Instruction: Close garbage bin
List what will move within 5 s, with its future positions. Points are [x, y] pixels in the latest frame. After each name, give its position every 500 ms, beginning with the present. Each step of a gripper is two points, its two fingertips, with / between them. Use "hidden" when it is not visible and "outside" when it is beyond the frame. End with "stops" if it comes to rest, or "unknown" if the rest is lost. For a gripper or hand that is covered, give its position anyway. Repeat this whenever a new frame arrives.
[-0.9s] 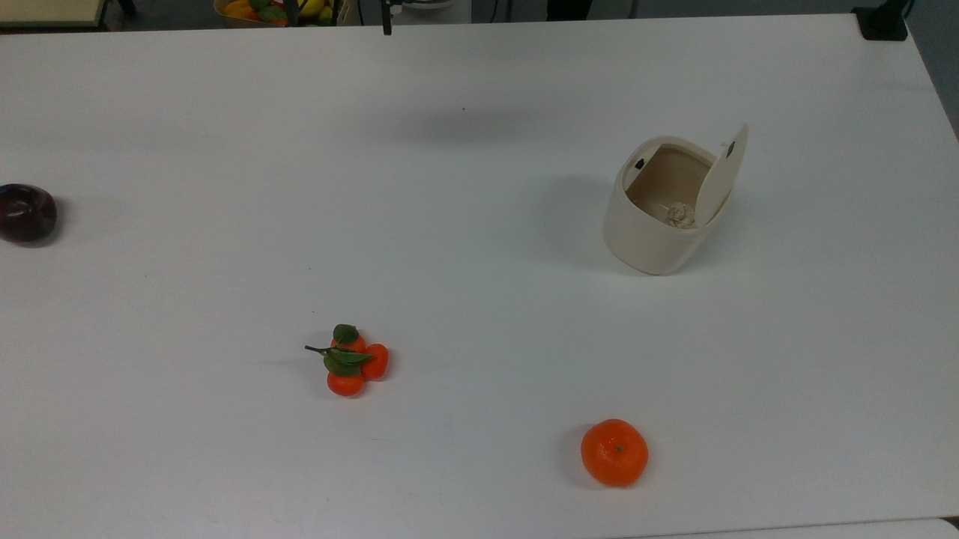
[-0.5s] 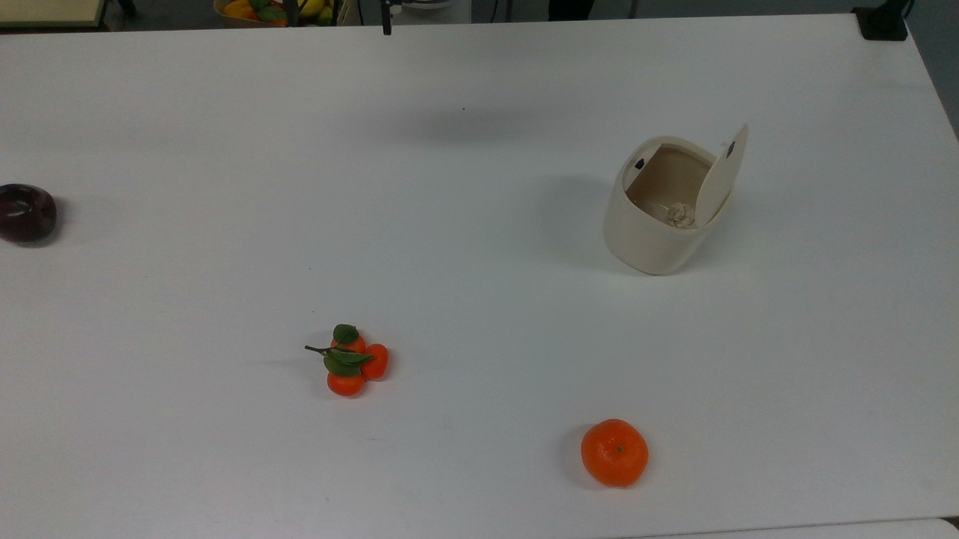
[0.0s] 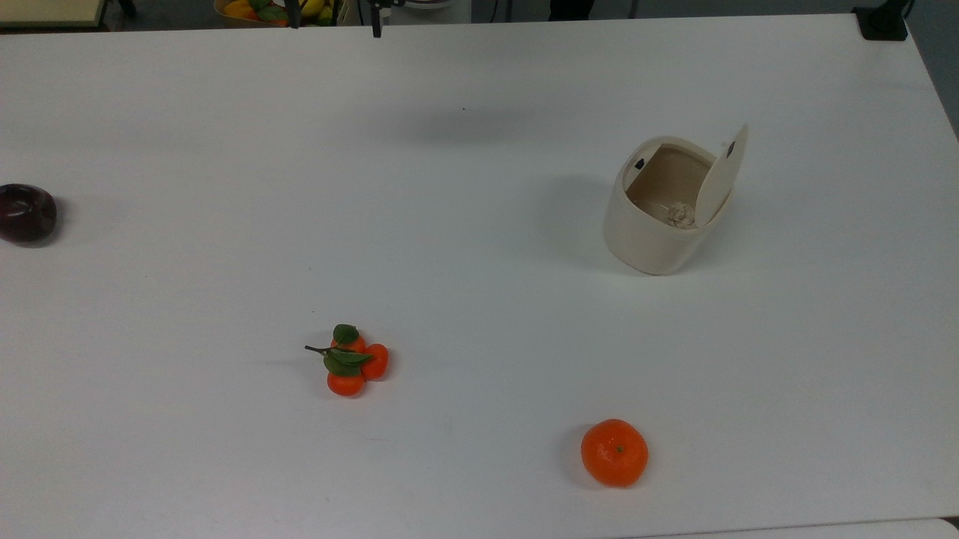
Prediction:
beige garbage bin lid: [722, 177] [722, 177] [722, 177] [722, 177] [722, 177] [722, 177] [721, 177] [716, 177] [707, 177] [691, 179] [681, 181]
gripper: [299, 23]/[377, 32] [336, 35]/[337, 36] [341, 38]/[342, 38] [463, 106]/[463, 106] [633, 156]/[634, 156] [756, 165]/[756, 165] [770, 158]/[771, 158] [743, 153]/[743, 153] [719, 153]/[720, 153] [681, 158]/[682, 158] [665, 168]/[666, 168]

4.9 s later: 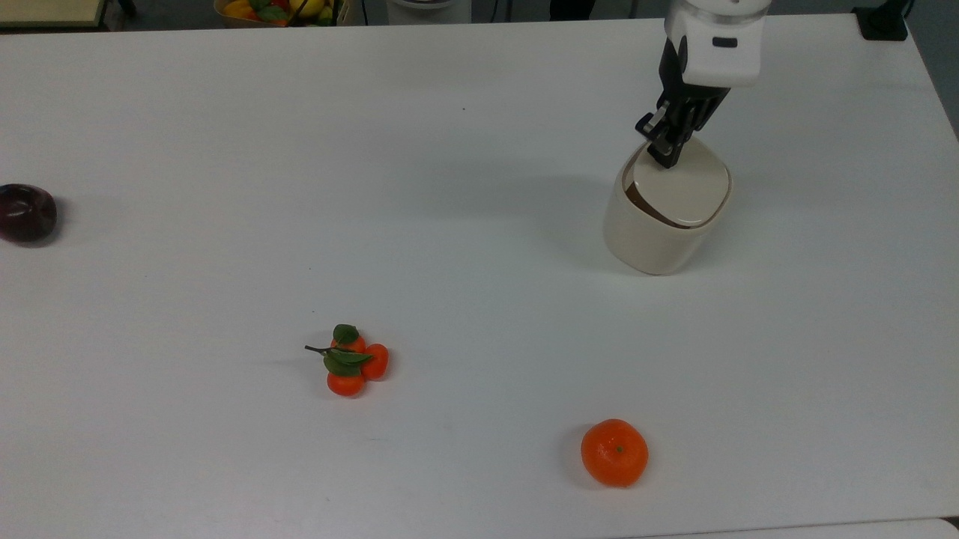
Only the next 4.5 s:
gripper: [667, 166]/[667, 166] [660, 176]/[660, 176] [659, 178]/[659, 178] [659, 178]/[659, 178] [659, 179]/[659, 178] [659, 179]/[659, 179] [659, 179]/[659, 179] [640, 171]/[641, 170] [544, 140]/[545, 140] [431, 77]/[432, 77]

